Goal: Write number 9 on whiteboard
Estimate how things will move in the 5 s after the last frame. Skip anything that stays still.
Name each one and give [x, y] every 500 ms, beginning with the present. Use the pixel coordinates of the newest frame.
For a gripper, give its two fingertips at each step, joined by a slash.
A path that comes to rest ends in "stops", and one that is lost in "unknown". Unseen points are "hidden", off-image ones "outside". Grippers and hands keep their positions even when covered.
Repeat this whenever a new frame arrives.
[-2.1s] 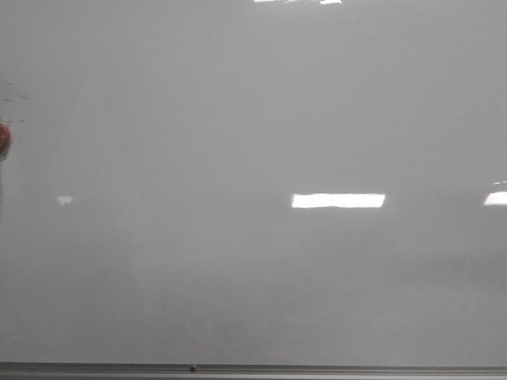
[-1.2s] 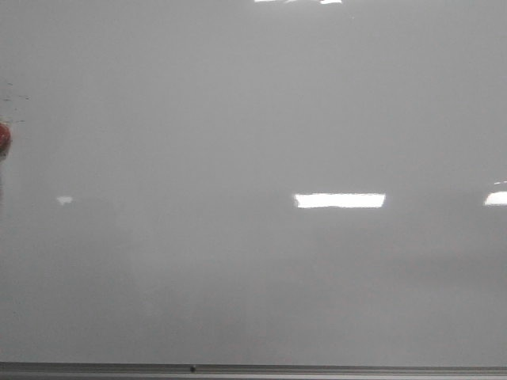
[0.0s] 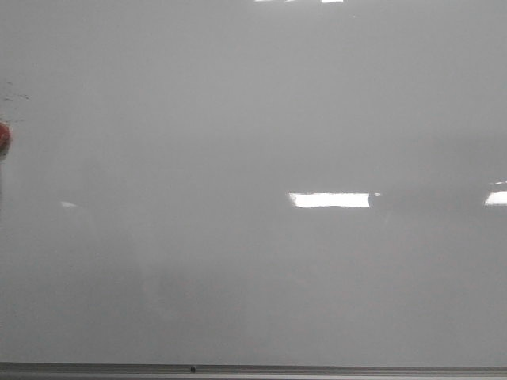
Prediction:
whiteboard marker with taped red magnet: [2, 140] [2, 140] [2, 140] [2, 140] [2, 140] [2, 140] [30, 134] [90, 124] [202, 115] [231, 116] [232, 117]
left gripper: outside outside outside outside outside [13, 167]/[0, 166] [27, 162]/[19, 155] [78, 162]/[65, 146] [165, 181]/[155, 149] [189, 193]/[179, 155] [190, 194]/[181, 155]
right gripper: outside outside outside outside outside outside outside outside outside [323, 12]/[321, 44] [249, 64]/[256, 80]

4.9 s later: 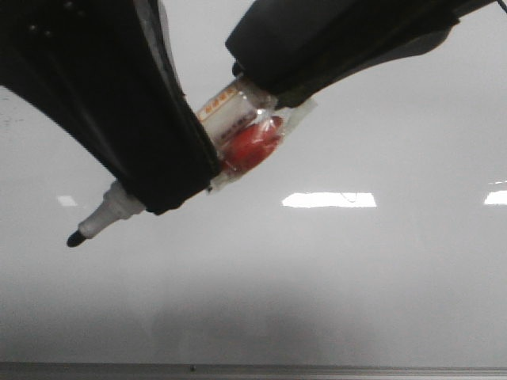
whiteboard marker with taped red magnet: [231, 116] [281, 121] [437, 103] [379, 12] [338, 31] [295, 56] [312, 88] [319, 91] [312, 129] [278, 115] [134, 46]
left gripper: [189, 193]/[179, 155] [188, 179]/[188, 138] [162, 107]/[186, 75] outside outside outside outside outside outside [0, 67]/[5, 44] [0, 80]/[13, 71]
right gripper: [247, 65]/[255, 81] [301, 67]/[304, 82] [460, 74]/[459, 78] [416, 0]/[420, 2] [356, 15]/[361, 21] [309, 43]/[314, 49] [324, 72]/[329, 78] [331, 75]/[337, 81] [324, 108]/[330, 114] [298, 84]/[303, 93] outside

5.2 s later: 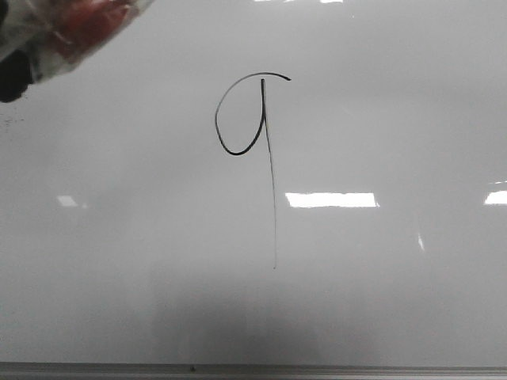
whiteboard marker with taped red magnet: [57, 9] [52, 28] [41, 61] [8, 64] [2, 108] hidden hidden [2, 148] stops
left gripper: [0, 87]/[17, 87] [0, 99]/[12, 91] [0, 124]/[0, 100] outside [1, 161]/[0, 160] [5, 162]/[0, 161] [11, 164]/[0, 163] [8, 133]/[0, 133] outside outside outside

